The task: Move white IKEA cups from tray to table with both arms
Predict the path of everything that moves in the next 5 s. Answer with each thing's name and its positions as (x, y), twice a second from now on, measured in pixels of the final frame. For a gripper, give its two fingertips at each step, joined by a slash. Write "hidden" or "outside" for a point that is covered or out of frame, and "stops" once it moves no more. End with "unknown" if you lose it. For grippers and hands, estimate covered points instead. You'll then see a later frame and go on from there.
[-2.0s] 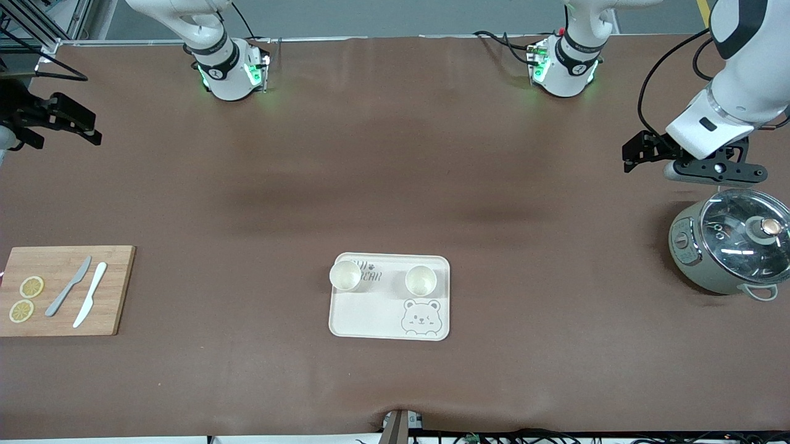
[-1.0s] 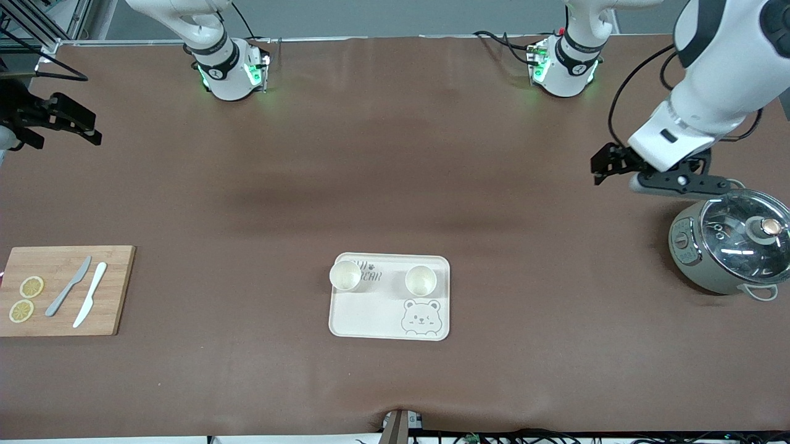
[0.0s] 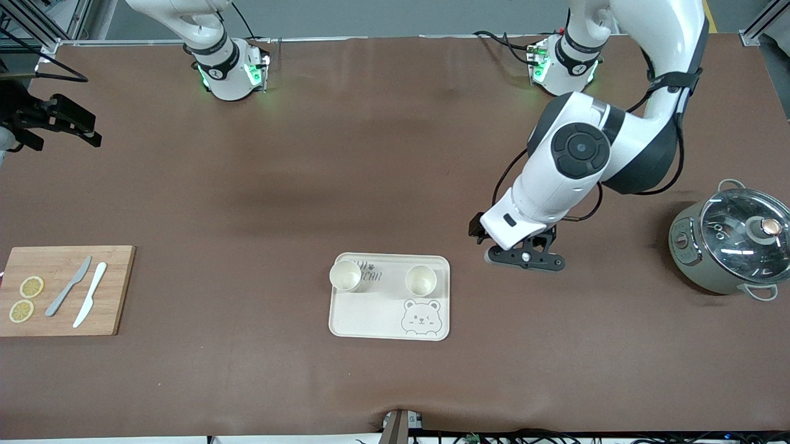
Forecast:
white cup: (421, 280) (421, 280) (421, 280) (421, 280) (421, 280) (421, 280) (421, 280) (421, 280) (421, 280) (423, 280) (441, 271)
robot's left gripper: (480, 240)/(523, 246) (453, 262)/(493, 265) (432, 276)/(470, 280) (421, 281)/(456, 285) (417, 281)/(452, 286) (417, 283)/(452, 288) (419, 285)/(453, 289) (430, 290)/(441, 291) (433, 292)/(435, 292) (434, 294)/(436, 294) (455, 277)/(457, 277)
robot's right gripper: (44, 146)/(98, 142) (44, 146)/(98, 142) (44, 146)/(98, 142) (44, 146)/(98, 142) (44, 146)/(98, 142) (44, 146)/(98, 142) (51, 151)/(103, 147) (64, 165)/(113, 162) (83, 189)/(129, 186) (109, 207)/(152, 203) (151, 224)/(189, 225)

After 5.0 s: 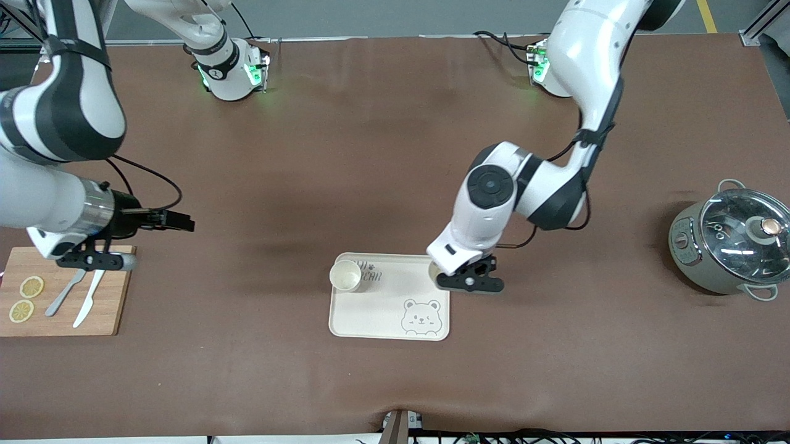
white cup: (442, 270) (493, 245) (518, 234) (539, 225) (559, 217) stops
white cup: (346, 275) (346, 275) (346, 275) (346, 275) (346, 275) (344, 275) (343, 275) (337, 276) (291, 282) (231, 281) (182, 267)
robot's left gripper: (458, 276)/(460, 276) (509, 250)/(511, 250) (545, 235)/(547, 235) (563, 226)/(565, 227) (571, 222)/(573, 222) (575, 220)/(577, 220) (575, 221)/(577, 221) (570, 224)/(571, 224) (569, 224)/(571, 224) (556, 221)/(579, 227) (562, 220)/(590, 227)
robot's right gripper: (154, 225)/(192, 226) (183, 235)/(220, 241) (244, 253)/(278, 265) (290, 259)/(321, 273) (306, 264)/(333, 278) (321, 267)/(339, 276) (335, 271)/(336, 271) (329, 268)/(329, 269) (280, 278)/(280, 278) (213, 278)/(214, 278) (163, 267)/(164, 267)

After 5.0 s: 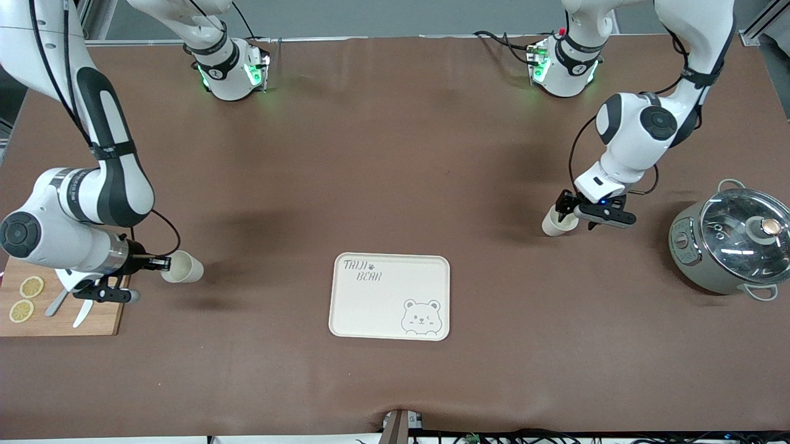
robot's left gripper: (560, 221)/(588, 227) (581, 209)/(617, 217) (592, 207)/(633, 216) (600, 207)/(644, 215) (612, 207)/(658, 214) (628, 203)/(675, 210) (631, 192)/(681, 200) (631, 183)/(681, 192) (627, 173)/(677, 183) (627, 174)/(676, 183) (637, 177)/(687, 184)
robot's right gripper: (166, 267)/(167, 267) (150, 265)/(151, 265) (153, 264)/(155, 264) (132, 269)/(152, 270) (80, 267)/(119, 267) (59, 233)/(103, 237) (43, 184)/(91, 186) (4, 131)/(57, 128) outside/(48, 122) (3, 131)/(56, 124) (5, 133)/(58, 125)

